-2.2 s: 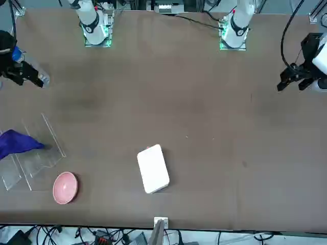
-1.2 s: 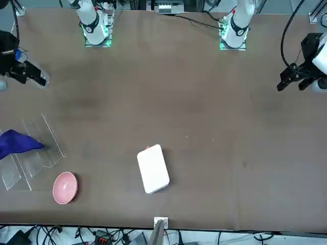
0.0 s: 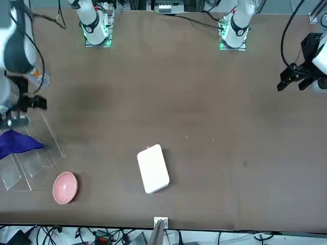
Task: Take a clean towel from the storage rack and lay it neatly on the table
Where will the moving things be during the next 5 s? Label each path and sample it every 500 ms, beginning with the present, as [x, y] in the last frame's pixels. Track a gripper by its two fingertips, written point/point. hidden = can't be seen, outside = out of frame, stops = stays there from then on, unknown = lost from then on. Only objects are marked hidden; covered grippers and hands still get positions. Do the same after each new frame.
purple towel: [15, 143] [15, 143] [15, 143] [15, 143] [15, 143] [15, 143] [15, 143] [16, 143] [21, 141] [46, 125] [77, 104]
left gripper: [46, 108]/[44, 101] [29, 127]/[32, 119] [10, 134]/[16, 127] [3, 138]/[8, 131] [2, 141]/[7, 134] [2, 141]/[5, 135] [2, 139]/[4, 136] outside outside [30, 117]/[31, 113] [64, 96]/[64, 93]

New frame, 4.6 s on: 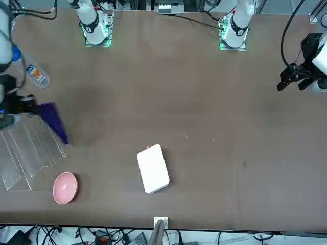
purple towel: [53, 119] [85, 100] [100, 96] [105, 94] [94, 112] [92, 115] [90, 118] stops
left gripper: [39, 111]/[39, 108] [73, 91]/[73, 88] [94, 82]/[94, 78] [92, 91]/[92, 88] [83, 115]/[83, 112] [78, 126]/[78, 123] [75, 131]/[75, 128] [75, 133]/[75, 130] [75, 136]/[75, 133] stops

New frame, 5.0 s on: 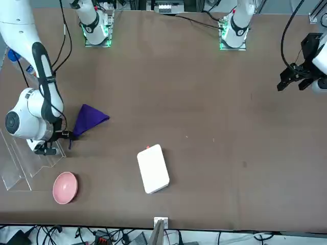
purple towel: [89, 119] [89, 119] [89, 119] [89, 119] [89, 119] [89, 119] [89, 119] [88, 119] [88, 119] [89, 117] [91, 112]
left gripper: [75, 138]/[75, 134] [75, 139]/[74, 135] [76, 140]/[74, 135] [76, 140]/[74, 135] [75, 139]/[74, 135] [74, 139]/[73, 136] [73, 138]/[73, 136] [73, 137]/[73, 134] [76, 124]/[76, 121] [83, 105]/[82, 102] [89, 91]/[89, 87]

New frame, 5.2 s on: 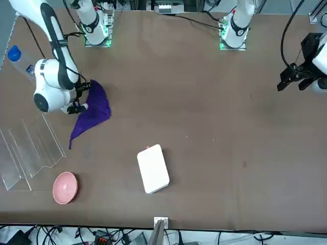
left gripper: [92, 87]/[92, 83] [95, 84]/[95, 81] [96, 91]/[95, 87] [102, 108]/[101, 104] [113, 123]/[111, 118] [113, 126]/[110, 120] [115, 125]/[111, 119] [115, 124]/[111, 118] stops

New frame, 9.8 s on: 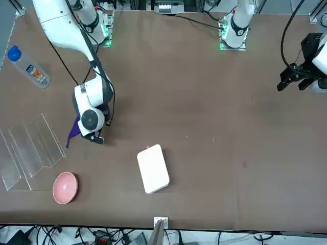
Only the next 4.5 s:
purple towel: [92, 107] [92, 107] [91, 107] [89, 105] [87, 104] stops
left gripper: [109, 124]/[107, 121] [104, 116]/[102, 113] [98, 108]/[96, 105] [83, 99]/[81, 96] [71, 93]/[69, 90] [67, 94]/[65, 90] [67, 103]/[65, 99] [64, 114]/[63, 111] [53, 101]/[40, 99] [48, 94]/[28, 92]

